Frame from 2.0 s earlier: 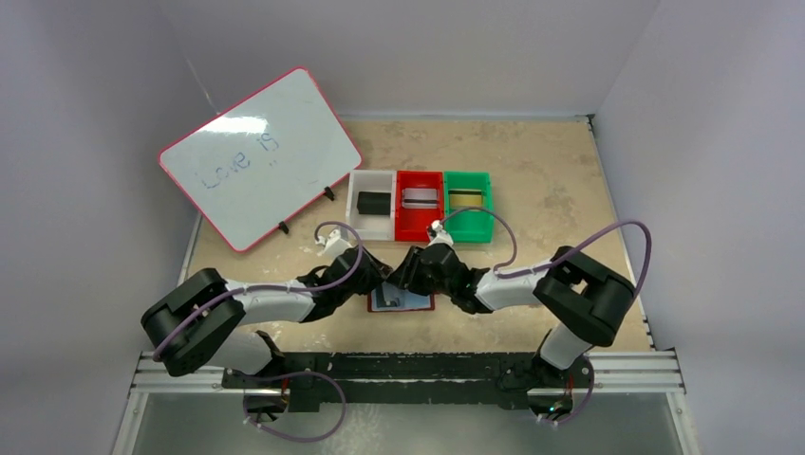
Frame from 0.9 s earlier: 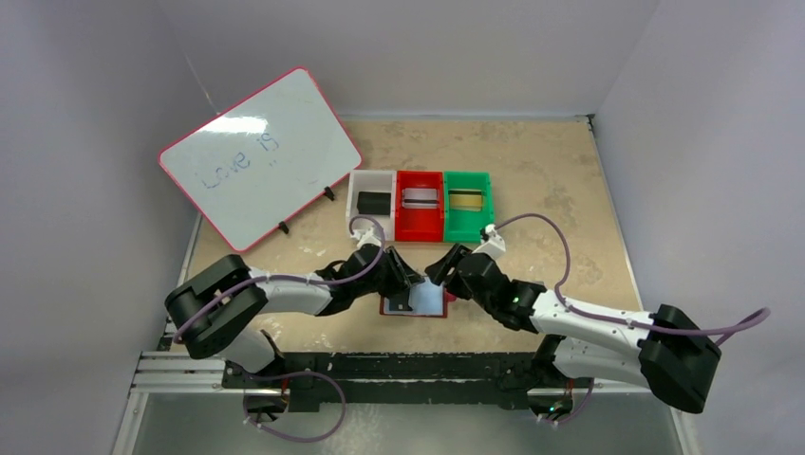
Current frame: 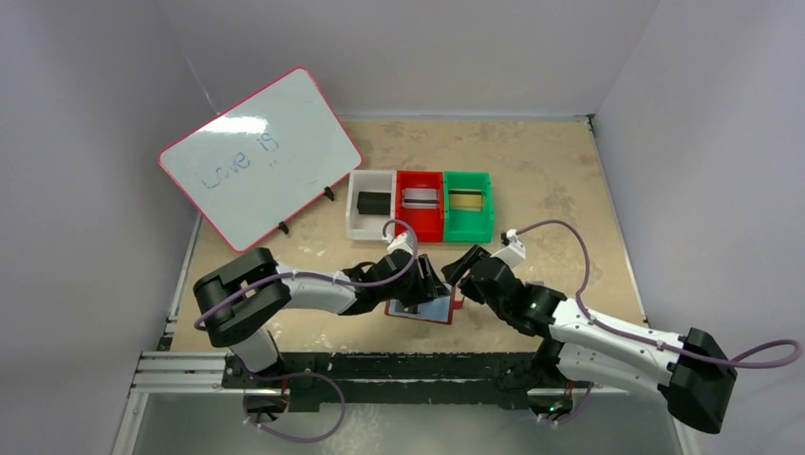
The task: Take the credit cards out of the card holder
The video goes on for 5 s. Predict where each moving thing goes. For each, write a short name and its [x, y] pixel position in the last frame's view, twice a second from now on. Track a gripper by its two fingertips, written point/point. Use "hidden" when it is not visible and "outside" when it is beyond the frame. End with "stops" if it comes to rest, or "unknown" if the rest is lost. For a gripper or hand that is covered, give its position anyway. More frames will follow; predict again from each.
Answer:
robot's left gripper: [435, 297]/[448, 292] [381, 261]/[403, 254] [356, 267]/[373, 261] [384, 278]/[398, 276] [392, 289]/[404, 288] [396, 297]/[402, 297] [401, 296]/[401, 296] [403, 294]/[403, 294] [399, 292]/[399, 292] [388, 291]/[388, 291] [404, 280]/[411, 279]
robot's right gripper: [444, 268]/[459, 278] [442, 266]/[463, 279] [410, 279]/[426, 284] [404, 294]/[416, 299] [405, 293]/[416, 298] [407, 291]/[416, 297] [415, 294]/[420, 297] [422, 294]/[422, 294] [426, 295]/[426, 295] [428, 297]/[428, 297] [421, 295]/[421, 295]

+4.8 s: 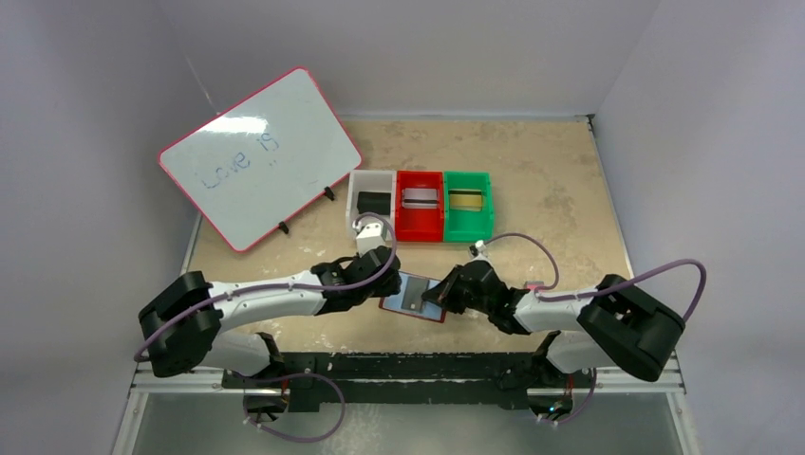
robot's left gripper: [390, 280]/[400, 279] [407, 291]/[410, 290] stops

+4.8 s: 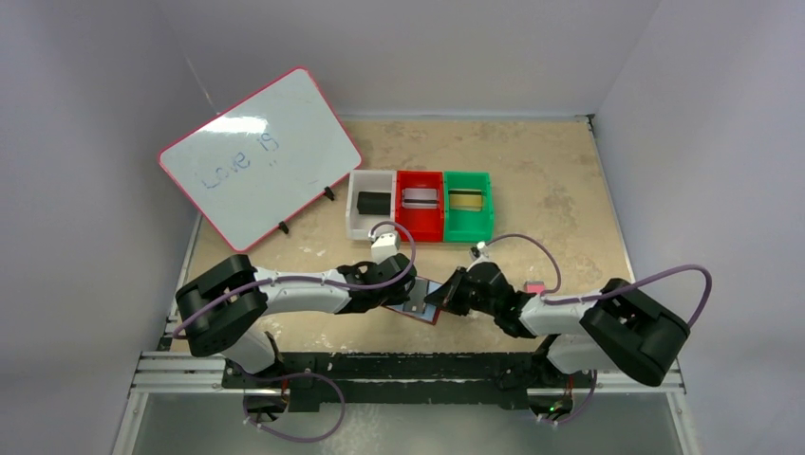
black credit card: [418, 295] [422, 297] [425, 298] [427, 298] [426, 297] [427, 293] [426, 276] [428, 276] [420, 283] [411, 244] [404, 201]
robot's left gripper: [404, 291]/[404, 291] [402, 290]/[402, 290] [396, 287]/[396, 287] [393, 284]/[396, 284] [409, 292]/[411, 293] [403, 289]/[406, 289] [372, 259]/[381, 257] [345, 244]/[357, 240] [336, 237]/[348, 233] [323, 230]/[332, 226] [284, 226]/[309, 210]
robot's right gripper: [424, 298]/[424, 298] [424, 300]/[424, 300] [434, 301]/[434, 301] [434, 301]/[434, 302] [430, 298]/[432, 299] [429, 292]/[429, 292] [430, 276]/[430, 276] [434, 274]/[434, 274] [419, 286]/[419, 286] [428, 236]/[428, 236] [403, 198]/[403, 198]

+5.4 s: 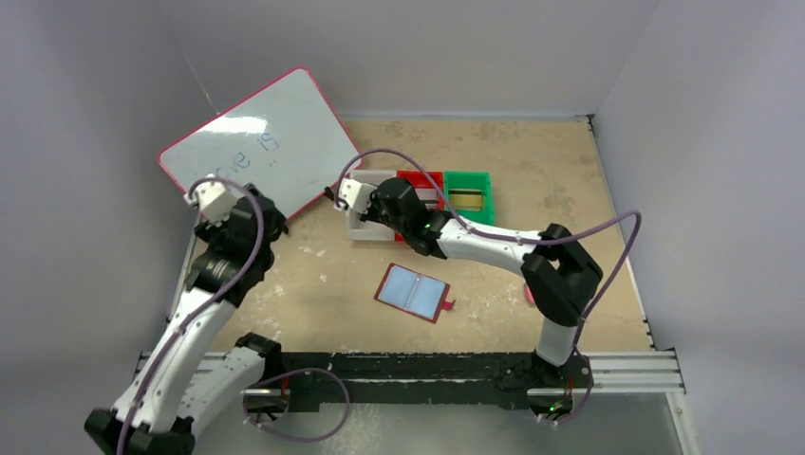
robot's left gripper: [236, 232]/[262, 208] [223, 239]/[250, 213] [216, 241]/[243, 214] stops
robot's right gripper: [375, 193]/[375, 193] [369, 189]/[369, 189] [369, 190]/[369, 190] [371, 192]/[371, 191] [367, 198]/[368, 193] [365, 159]/[367, 158] [357, 204]/[357, 204] [359, 220]/[359, 220] [368, 211]/[368, 211] [377, 204]/[377, 204] [381, 200]/[383, 199]

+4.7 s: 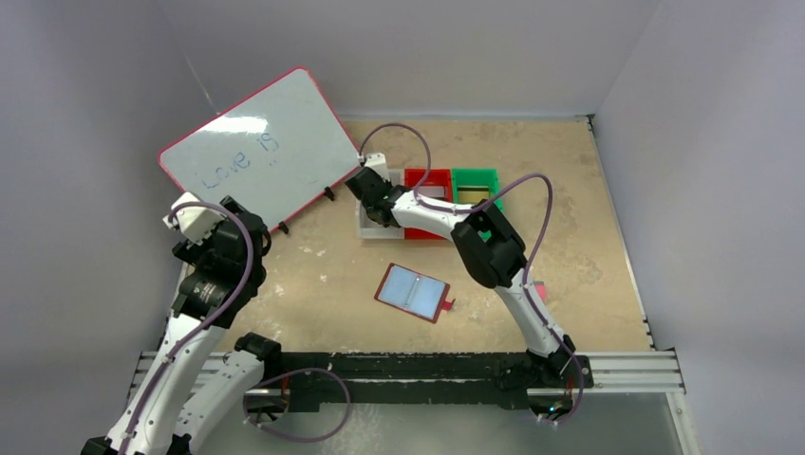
black credit card: [379, 209] hidden hidden [389, 196] stops
robot's left gripper: [212, 244]/[239, 216] [216, 243]/[243, 216] [217, 243]/[244, 216] [214, 243]/[241, 216] [213, 245]/[239, 217] [212, 245]/[238, 217] [212, 246]/[238, 219] [214, 245]/[241, 219] [217, 244]/[245, 219] [209, 203]/[239, 173] [198, 190]/[230, 158]
robot's right gripper: [381, 202]/[381, 202] [378, 197]/[389, 194] [369, 229]/[392, 226] [375, 281]/[399, 280] [383, 285]/[395, 284] [388, 287]/[389, 287] [385, 287]/[407, 281] [387, 289]/[404, 285] [385, 284]/[412, 277] [482, 149]/[520, 159] [511, 132]/[550, 142]

